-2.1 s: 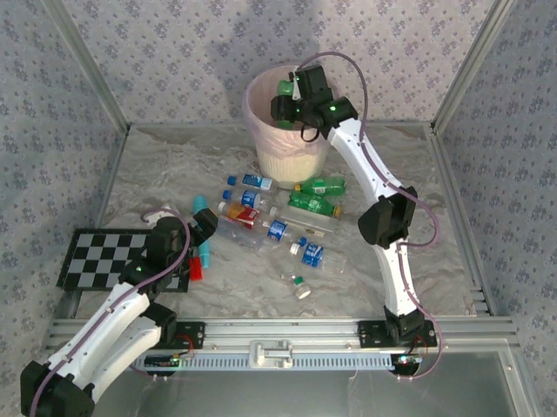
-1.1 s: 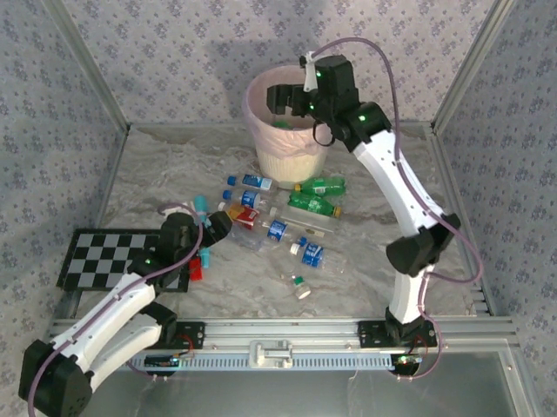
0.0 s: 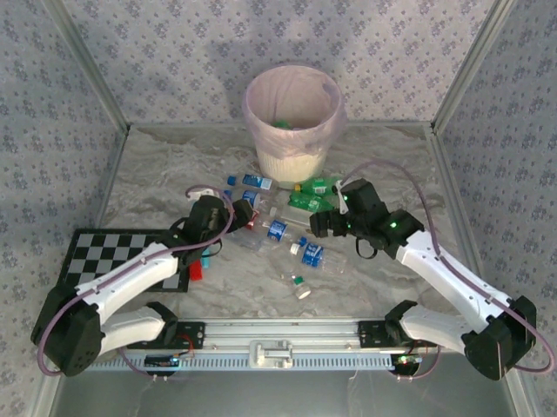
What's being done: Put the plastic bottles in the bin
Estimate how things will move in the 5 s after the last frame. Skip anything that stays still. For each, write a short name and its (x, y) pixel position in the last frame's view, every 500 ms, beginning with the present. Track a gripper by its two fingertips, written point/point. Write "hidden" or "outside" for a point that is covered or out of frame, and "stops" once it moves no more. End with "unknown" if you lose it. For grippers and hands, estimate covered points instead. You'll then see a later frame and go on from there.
blue-label bottle with white cap: (319, 257) (319, 257) (319, 258) (317, 261) (315, 254) (310, 186) (304, 114) (294, 106) (284, 103) (275, 118) (271, 119)
robot's left gripper: (220, 218)/(245, 206) (217, 219)/(242, 206) (215, 222)/(241, 209) (215, 222)/(240, 209) (213, 222)/(238, 208) (203, 220)/(227, 205) (204, 227)/(228, 213) (207, 230)/(230, 217) (205, 232)/(229, 219) (206, 232)/(229, 219) (211, 236)/(235, 224)
robot's right gripper: (316, 221)/(347, 215) (307, 258)/(335, 245) (310, 265)/(332, 248) (310, 270)/(326, 254) (309, 264)/(323, 250) (302, 208)/(319, 198) (292, 119)/(311, 112) (281, 82)/(300, 79) (271, 98)/(289, 97) (264, 94)/(294, 92) (267, 93)/(299, 91)

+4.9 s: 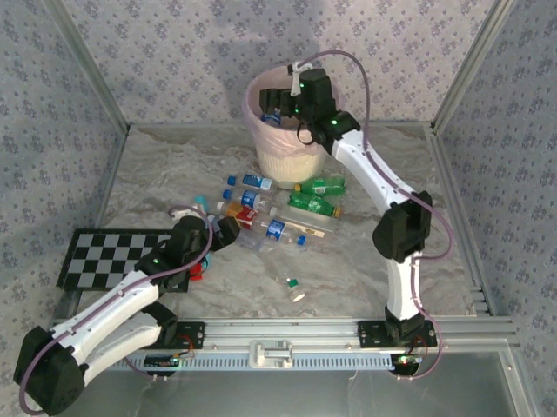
clear bottle with purple label: (238, 233) (238, 233) (238, 233) (238, 233) (237, 233) (235, 233) (233, 233) (218, 217) (214, 170) (249, 104) (276, 82)
robot's left gripper: (210, 235)/(234, 223) (222, 244)/(249, 235) (225, 243)/(252, 229) (229, 246)/(253, 228) (229, 248)/(251, 231) (233, 245)/(248, 233) (231, 240)/(243, 230) (221, 227)/(231, 218) (215, 192)/(226, 187) (248, 114)/(260, 113) (275, 85)/(286, 85)
robot's right gripper: (265, 94)/(296, 92) (291, 127)/(323, 124) (306, 182)/(336, 180) (321, 196)/(351, 197) (321, 196)/(350, 198) (321, 196)/(350, 198) (320, 197)/(350, 199) (319, 197)/(349, 200) (317, 198)/(347, 200) (319, 196)/(348, 199) (317, 200)/(346, 203)

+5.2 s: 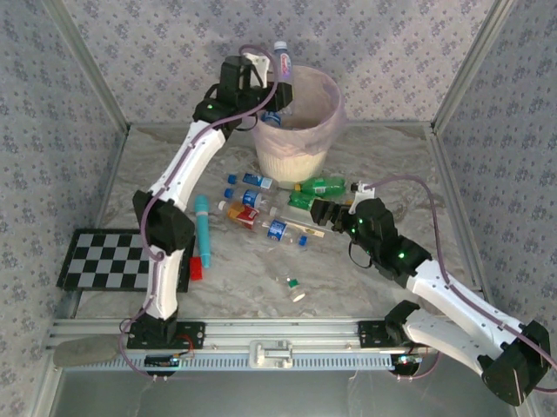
clear bottle with green band: (285, 275) (285, 275) (285, 275) (285, 275) (285, 275) (285, 275) (283, 272) (280, 269) (276, 230) (290, 148) (292, 109)
robot's left gripper: (279, 91)/(290, 91) (273, 100)/(293, 99) (267, 95)/(293, 94) (230, 116)/(259, 117) (206, 209)/(230, 198) (185, 236)/(202, 216) (187, 239)/(205, 218) (189, 239)/(206, 219) (199, 230)/(219, 213) (209, 226)/(232, 212) (209, 227)/(232, 213)
robot's right gripper: (317, 201)/(345, 203) (319, 202)/(348, 204) (317, 204)/(346, 206) (303, 220)/(332, 219) (267, 254)/(296, 245) (259, 267)/(287, 252) (264, 272)/(285, 257) (267, 269)/(281, 259) (261, 226)/(275, 218) (282, 139)/(296, 133) (290, 70)/(306, 66)

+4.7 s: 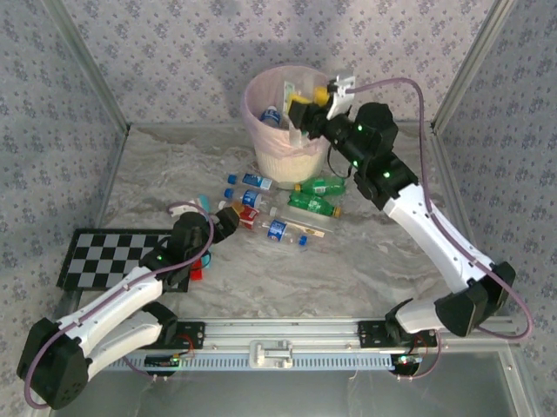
clear bottle with green band: (298, 110) (287, 108) (275, 106) (284, 128) stops
robot's left gripper: (210, 227)/(233, 213) (209, 228)/(232, 214) (207, 229)/(230, 215) (208, 230)/(231, 216) (208, 229)/(233, 216) (207, 225)/(232, 212) (206, 227)/(231, 214) (201, 226)/(225, 212) (199, 230)/(224, 215) stops
robot's right gripper: (292, 97)/(308, 92) (276, 68)/(292, 64) (266, 100)/(283, 96) (263, 92)/(294, 85) (265, 145)/(297, 129) (269, 223)/(297, 209) (257, 230)/(283, 212) (262, 243)/(280, 220) (266, 245)/(280, 225) (270, 247)/(281, 231) (270, 243)/(279, 232)

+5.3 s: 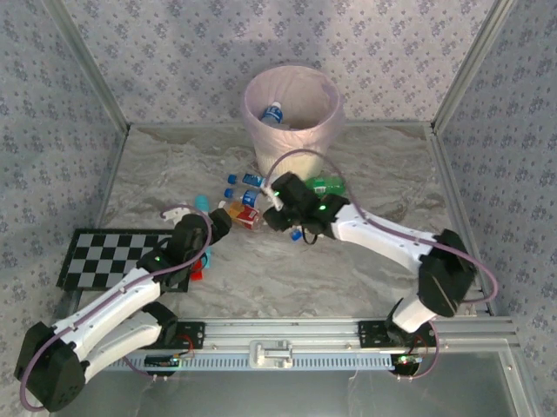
Pepsi bottle with blue cap: (279, 215) (305, 155) (311, 87) (286, 85) (280, 114) stops
robot's left gripper: (198, 230)/(222, 214) (207, 232)/(231, 217) (211, 229)/(236, 214) (204, 230)/(228, 215) (203, 233)/(227, 219) (202, 234)/(226, 218) (210, 231)/(232, 211) (225, 230)/(244, 208) (229, 230)/(248, 207) (232, 228)/(248, 208) (233, 229)/(245, 215)
robot's right gripper: (270, 215)/(281, 206) (296, 152)/(309, 147) (301, 81)/(315, 78) (279, 76)/(293, 75) (267, 97)/(294, 94) (275, 109)/(308, 103) (290, 186)/(321, 181) (299, 208)/(330, 208) (301, 206)/(332, 207) stops

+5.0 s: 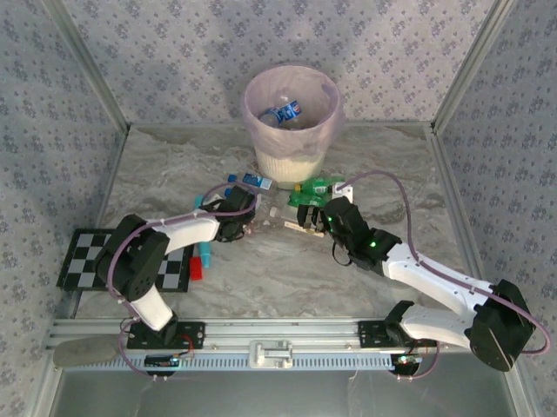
orange bottle with red label: (239, 215) (225, 182) (237, 109) (263, 105) (292, 119) (298, 121) stops
clear square bottle with cream label: (304, 222) (304, 222) (304, 222) (304, 222) (304, 222) (304, 222) (304, 222) (304, 222) (301, 225) (297, 230) (297, 233)
robot's left gripper: (233, 228)/(245, 215) (222, 193)/(237, 181) (225, 111)/(245, 106) (266, 79)/(285, 78) (274, 107)/(298, 106) (267, 99)/(295, 99) (230, 141)/(258, 136) (214, 204)/(239, 190) (217, 221)/(241, 207) stops
robot's right gripper: (305, 206)/(336, 207) (305, 208)/(336, 209) (304, 208)/(335, 209) (307, 207)/(338, 209) (311, 210)/(342, 212) (309, 216)/(341, 215) (296, 216)/(326, 206) (293, 225)/(320, 211) (292, 232)/(317, 217) (287, 240)/(309, 225) (289, 239)/(301, 230)

